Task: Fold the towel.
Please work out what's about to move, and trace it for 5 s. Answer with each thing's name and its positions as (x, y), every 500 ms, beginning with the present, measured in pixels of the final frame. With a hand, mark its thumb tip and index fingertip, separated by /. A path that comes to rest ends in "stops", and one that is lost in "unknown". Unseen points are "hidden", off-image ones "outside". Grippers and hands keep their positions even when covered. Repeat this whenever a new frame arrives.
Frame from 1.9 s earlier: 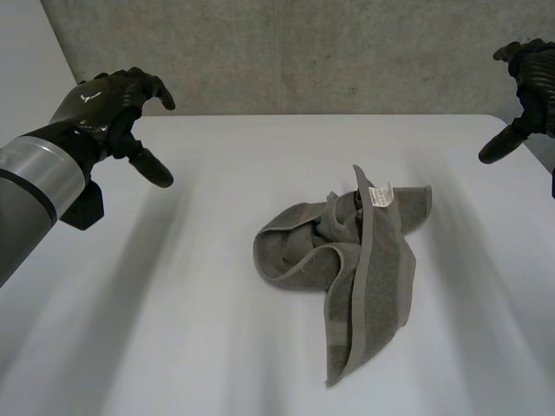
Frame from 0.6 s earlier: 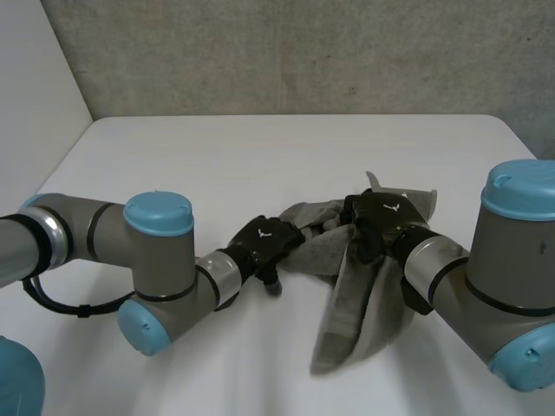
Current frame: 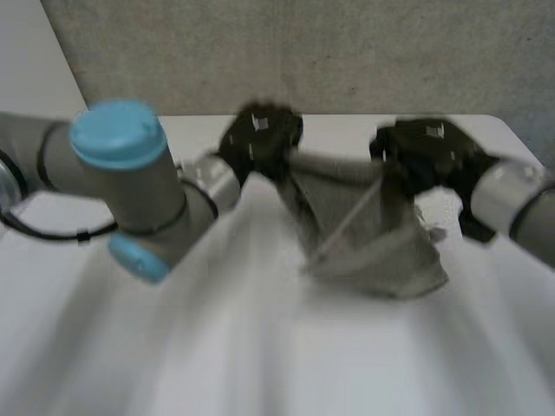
grey towel: (364, 225) (238, 91) (253, 225) (255, 228) (253, 228) (263, 236) (283, 253) stops
left black five-fingered robot hand: (283, 176)/(297, 149) (212, 66)/(231, 26) (208, 243)/(226, 213) (211, 225)/(230, 200) (221, 226)/(239, 188) (226, 238)/(245, 176) (221, 265)/(254, 209) (222, 277)/(252, 233) (223, 272)/(244, 248) (225, 271)/(253, 237) (221, 270)/(252, 237)
right black five-fingered robot hand: (397, 184)/(376, 159) (297, 88)/(271, 42) (367, 236)/(332, 193) (347, 277)/(326, 218) (339, 276)/(328, 225) (365, 256)/(354, 233) (395, 291)/(379, 273) (395, 297)/(379, 280) (395, 301)/(379, 283) (395, 302)/(379, 285) (394, 304)/(378, 288)

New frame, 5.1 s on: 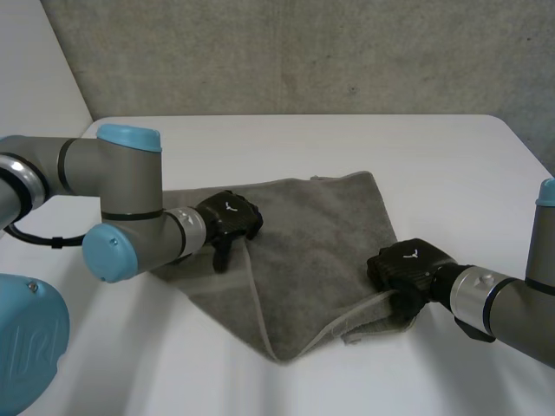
grey towel: (284, 257) (284, 257) (284, 258) (284, 258) (284, 259) (299, 236) (304, 198) (263, 103) (271, 215) (267, 214) (265, 211)
left black five-fingered robot hand: (219, 270)/(251, 237) (223, 265)/(247, 240) (228, 269)/(252, 244) (225, 268)/(244, 248) (225, 270)/(245, 250) (183, 184)/(196, 165) (148, 106)/(156, 88) (145, 61)/(154, 41) (165, 193)/(172, 179) (141, 203)/(147, 190) (114, 189)/(117, 177)
right black five-fingered robot hand: (394, 304)/(378, 289) (394, 305)/(378, 289) (394, 306)/(378, 291) (393, 308)/(377, 292) (392, 309)/(376, 294) (416, 231)/(399, 213) (425, 157)/(406, 137) (374, 102)/(356, 76) (368, 250)/(346, 234) (368, 263)/(352, 234) (372, 266)/(370, 242)

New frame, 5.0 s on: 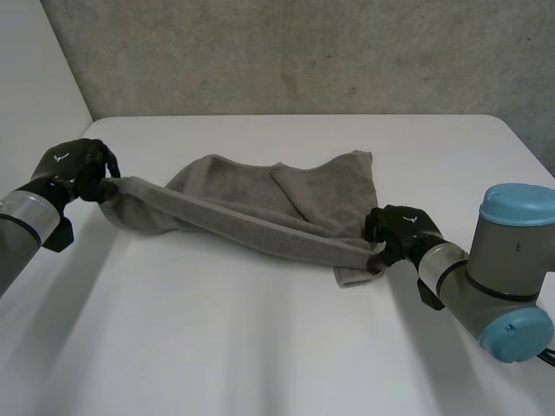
grey towel: (265, 211) (268, 188) (285, 132) (288, 102) (282, 186) (279, 191) (277, 194) (277, 194) (279, 191) (281, 197) (278, 223)
left black five-fingered robot hand: (114, 189)/(117, 177) (97, 118)/(101, 101) (89, 50)/(93, 27) outside (143, 175)/(147, 162) (122, 181)/(126, 168) (114, 185)/(116, 174) (115, 187)/(118, 176) (113, 166)/(116, 153) (114, 148)/(118, 134) (128, 185)/(131, 173)
right black five-fingered robot hand: (372, 266)/(370, 242) (404, 165)/(398, 146) (427, 133)/(411, 114) outside (389, 225)/(375, 207) (393, 242)/(383, 215) (385, 252)/(377, 222) (373, 251)/(364, 227) (390, 229)/(381, 214) (411, 196)/(402, 185) (404, 187)/(392, 177)

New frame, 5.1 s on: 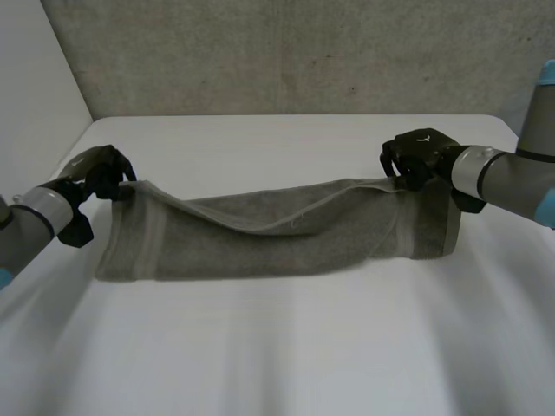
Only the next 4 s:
grey towel: (277, 229) (277, 215) (273, 222) (275, 223) (277, 223) (377, 230) (321, 236) (310, 237) (310, 237)
left black five-fingered robot hand: (131, 192)/(134, 180) (129, 186)/(128, 168) (136, 194)/(123, 149) (139, 204)/(129, 161) (142, 215)/(134, 173) (159, 227)/(163, 198) (186, 223)/(194, 178) (216, 246)/(224, 198) (247, 276)/(254, 229)
right black five-fingered robot hand: (402, 185)/(389, 176) (393, 165)/(383, 146) (383, 160)/(367, 93) (408, 195)/(396, 149) (433, 230)/(425, 206) (550, 195)/(547, 169) (311, 222)/(301, 207) (325, 249)/(307, 217) (402, 276)/(376, 220)

